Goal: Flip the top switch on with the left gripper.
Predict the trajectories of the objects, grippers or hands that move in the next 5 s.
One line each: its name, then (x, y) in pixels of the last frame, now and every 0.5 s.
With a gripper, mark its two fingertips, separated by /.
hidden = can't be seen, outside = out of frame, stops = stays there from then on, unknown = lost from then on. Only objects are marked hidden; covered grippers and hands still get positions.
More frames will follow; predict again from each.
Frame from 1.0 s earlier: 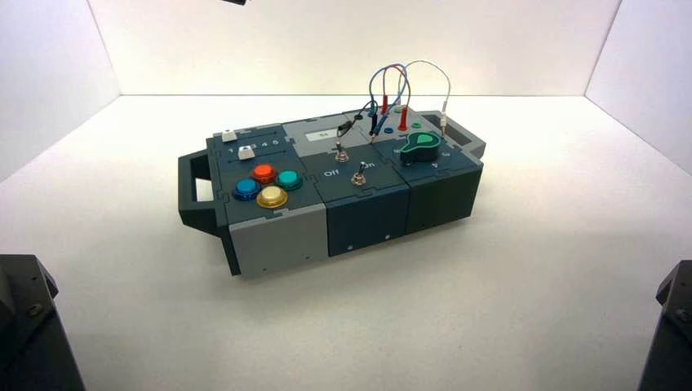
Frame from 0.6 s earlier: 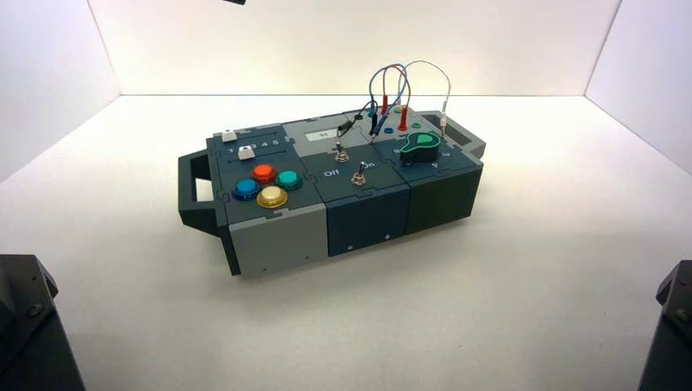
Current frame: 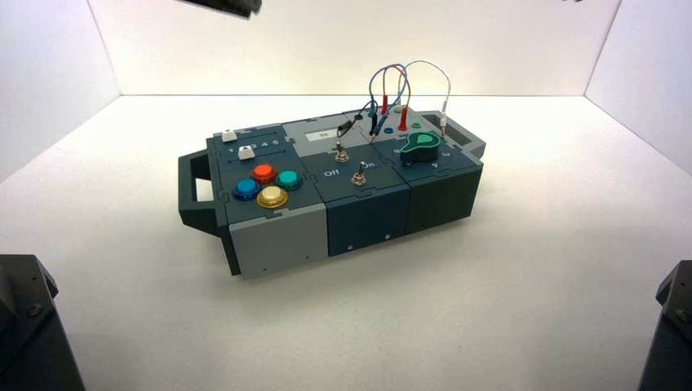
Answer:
robot's left gripper: (226, 11)/(249, 1) (224, 4)/outside (219, 2)/outside outside outside (258, 40)/(268, 37) (290, 85)/(290, 85) (315, 125)/(315, 125) (329, 137)/(329, 137) (333, 146)/(333, 146) (340, 139)/(340, 138)
robot's right gripper: outside (502, 26)/(531, 30) (476, 71)/(513, 74) (452, 125)/(485, 124) (443, 132)/(480, 130) (447, 141)/(472, 139) (445, 137)/(470, 136) stops

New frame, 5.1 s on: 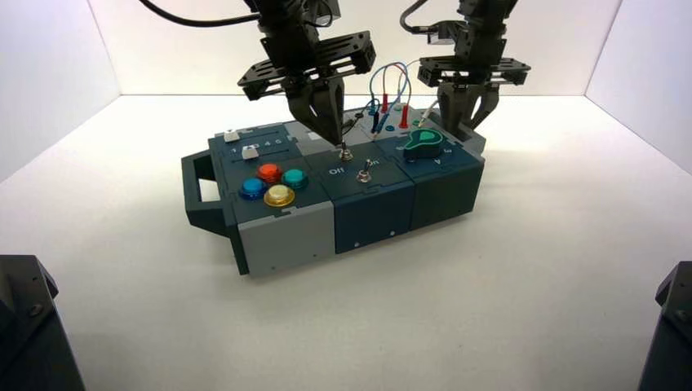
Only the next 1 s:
robot's left gripper: (342, 139)/(342, 139) (349, 143)/(349, 143) (381, 139)/(381, 139)

